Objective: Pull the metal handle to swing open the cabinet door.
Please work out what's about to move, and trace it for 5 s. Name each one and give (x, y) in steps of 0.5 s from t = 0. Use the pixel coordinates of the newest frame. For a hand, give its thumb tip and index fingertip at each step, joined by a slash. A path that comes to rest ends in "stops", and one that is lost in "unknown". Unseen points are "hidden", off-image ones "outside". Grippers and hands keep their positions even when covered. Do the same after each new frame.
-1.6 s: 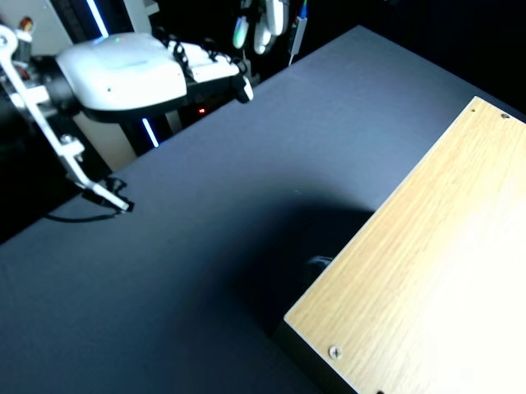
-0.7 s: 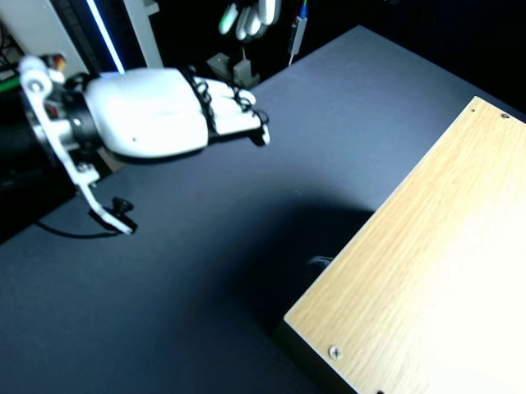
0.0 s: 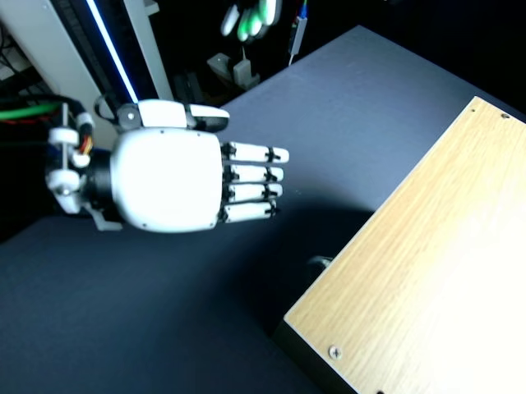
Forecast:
left robot hand: (228, 116)/(288, 155) (248, 144)/(302, 193) (265, 169)/(314, 231) (267, 189)/(316, 267) (265, 208)/(310, 287) (264, 205)/(312, 288) (263, 213)/(314, 287) (265, 214)/(313, 287) (270, 215)/(314, 286) (279, 218)/(316, 285) (286, 216)/(321, 283)
right robot hand: (261, 34)/(224, 34) (260, 34)/(223, 33) (258, 32)/(222, 32) (254, 27)/(220, 30) (254, 25)/(217, 26) (253, 18)/(210, 16) (252, 19)/(207, 18) (249, 20)/(204, 21) (247, 21)/(202, 23) (247, 21)/(202, 23) (252, 20)/(210, 24)

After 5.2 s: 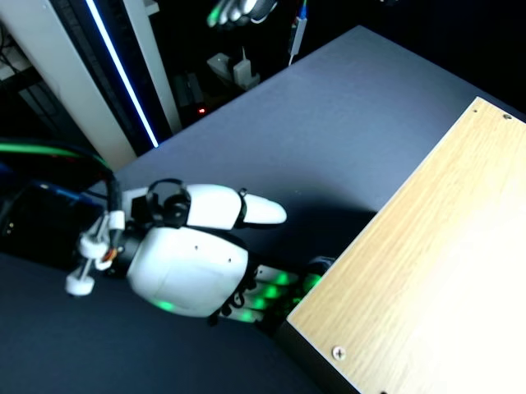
red-brown cabinet door with metal handle: (349, 246) (349, 245) (344, 235) (336, 217) (332, 206) (330, 200) (330, 200) (330, 202) stops
left robot hand: (285, 216)/(321, 283) (280, 210)/(318, 277) (270, 199)/(309, 265) (251, 178)/(290, 242) (239, 167)/(278, 227) (225, 159)/(268, 215) (221, 138)/(277, 182) (206, 155)/(263, 197) (190, 172)/(248, 211) (173, 193)/(232, 231) (171, 226)/(230, 264)

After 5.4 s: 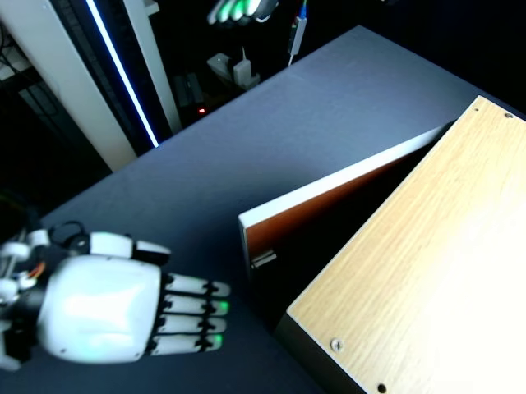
red-brown cabinet door with metal handle: (330, 204) (330, 204) (330, 201) (328, 196) (327, 190) (325, 180) (323, 164) (325, 153) (330, 140) (336, 132) (341, 125)
left robot hand: (170, 252)/(229, 290) (203, 244)/(259, 292) (225, 229)/(273, 286) (230, 217)/(278, 272) (230, 205)/(280, 257) (223, 190)/(279, 234) (205, 169)/(270, 196) (201, 148)/(269, 169) (197, 131)/(268, 138) (203, 117)/(268, 119) (209, 103)/(269, 99)

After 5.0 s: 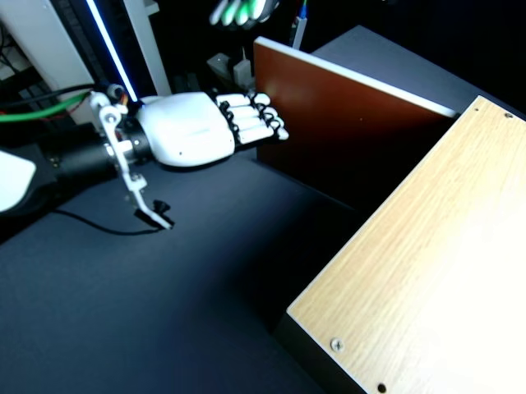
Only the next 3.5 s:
red-brown cabinet door with metal handle: (341, 125) (347, 119) (351, 116) (355, 114) stops
left robot hand: (209, 103)/(269, 99) (222, 91)/(277, 85) (233, 82)/(285, 75) (241, 78)/(292, 70) (248, 80)/(297, 73) (242, 114)/(302, 113) (229, 126)/(309, 128) (200, 97)/(289, 89)

